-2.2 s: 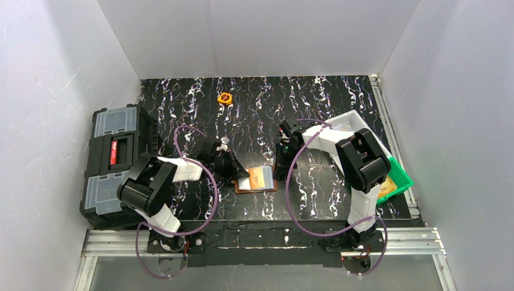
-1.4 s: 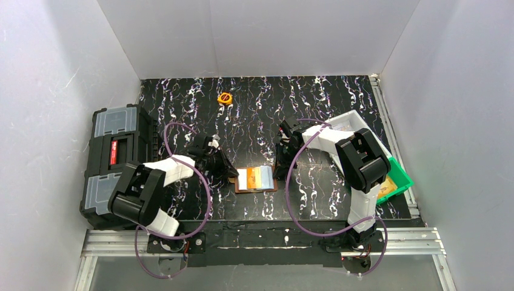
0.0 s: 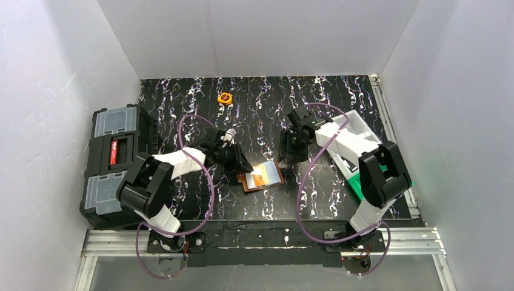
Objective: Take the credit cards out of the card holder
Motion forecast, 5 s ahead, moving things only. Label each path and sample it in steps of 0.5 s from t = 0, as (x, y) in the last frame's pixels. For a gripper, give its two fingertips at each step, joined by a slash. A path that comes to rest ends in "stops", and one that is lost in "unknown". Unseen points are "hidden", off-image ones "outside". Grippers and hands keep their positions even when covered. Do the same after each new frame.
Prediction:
orange credit card: (259, 176) (260, 176) (260, 175) (258, 175) (250, 175) (250, 167) (255, 151) (263, 133) (266, 134) (274, 137) (308, 149)
robot's left gripper: (251, 171)/(253, 170) (251, 173)/(254, 171) (255, 174)/(258, 172) (254, 172)/(254, 172) (243, 172)/(243, 172) (245, 160)/(245, 160) (254, 139)/(254, 139) (258, 129)/(258, 129) (259, 134)/(259, 133) (250, 143)/(261, 136) (248, 149)/(262, 144)
robot's right gripper: (278, 161)/(291, 163) (272, 173)/(280, 173) (273, 173)/(277, 173) (273, 173)/(276, 173) (272, 173)/(274, 173) (268, 162)/(280, 163) (268, 141)/(279, 146) (266, 137)/(271, 140) (268, 139)/(268, 139) (280, 143)/(280, 143) (323, 152)/(323, 152)

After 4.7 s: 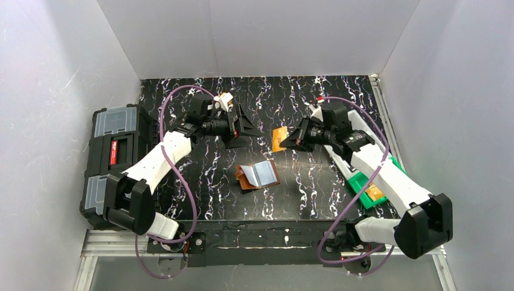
orange credit card: (279, 139) (324, 154) (367, 170) (379, 182) (375, 186) (379, 188) (379, 188) (379, 188) hidden (384, 187) (384, 187)
robot's left gripper: (249, 143)/(261, 136) (248, 149)/(263, 144) (250, 152)/(265, 148) (251, 152)/(266, 148) (251, 153)/(266, 148) (247, 157)/(264, 152) (251, 170)/(262, 167) (256, 173)/(256, 173) (245, 183)/(245, 183) stops
robot's right gripper: (281, 144)/(281, 144) (326, 153)/(326, 153) (367, 175)/(367, 175) (379, 179)/(379, 179) (374, 174)/(390, 187) (344, 148)/(364, 165) (285, 148)/(302, 156) (271, 152)/(284, 157) (264, 167)/(275, 170) (261, 171)/(270, 173) (261, 174)/(268, 176)

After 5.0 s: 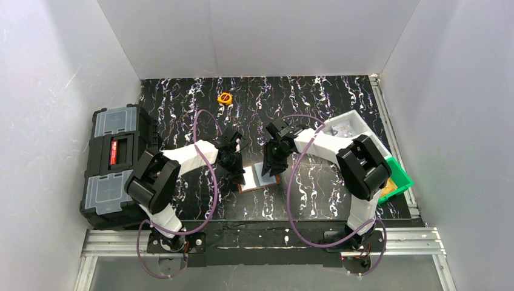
robot's left gripper: (244, 183)/(244, 183) (246, 183)/(246, 183) (248, 182)/(248, 182) (250, 178)/(250, 178) (254, 161)/(254, 161) (252, 168)/(252, 168) (252, 168)/(252, 168) (253, 168)/(253, 168) (254, 167)/(254, 167) (251, 164)/(253, 164) (239, 172)/(239, 172)
robot's right gripper: (262, 174)/(270, 175) (257, 178)/(264, 179) (251, 180)/(257, 181) (252, 179)/(257, 182) (252, 179)/(257, 182) (256, 175)/(264, 178) (262, 168)/(271, 170) (263, 171)/(268, 172) (265, 175)/(269, 176) (265, 176)/(265, 176) (256, 176)/(256, 176)

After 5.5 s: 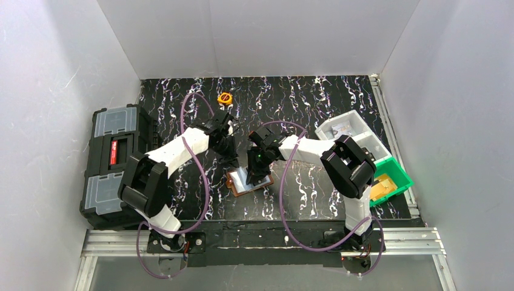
robot's left gripper: (237, 167)/(238, 166) (246, 164)/(247, 164) (244, 166)/(244, 166) (243, 170)/(244, 169) (249, 172)/(252, 171) (250, 175)/(252, 174) (249, 177)/(253, 175) (248, 177)/(252, 176) (254, 175)/(255, 174) stops
robot's right gripper: (247, 183)/(248, 183) (244, 182)/(247, 182) (243, 178)/(248, 179) (247, 175)/(256, 175) (258, 175)/(264, 175) (260, 176)/(263, 176) (259, 178)/(263, 178) (259, 178)/(263, 178) (259, 180)/(262, 181) (260, 178)/(266, 178) (267, 175)/(274, 176)

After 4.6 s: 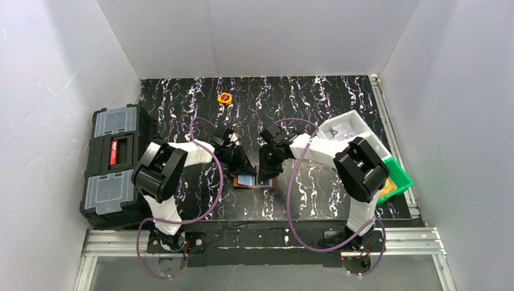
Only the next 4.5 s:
robot's right gripper: (259, 179)/(264, 180) (267, 175)/(274, 176) (270, 177)/(272, 177) (270, 178)/(271, 178) (270, 178)/(271, 178) (268, 179)/(269, 179) (268, 179)/(268, 179) (267, 179)/(268, 179) (267, 178)/(271, 179) (266, 176)/(273, 177)

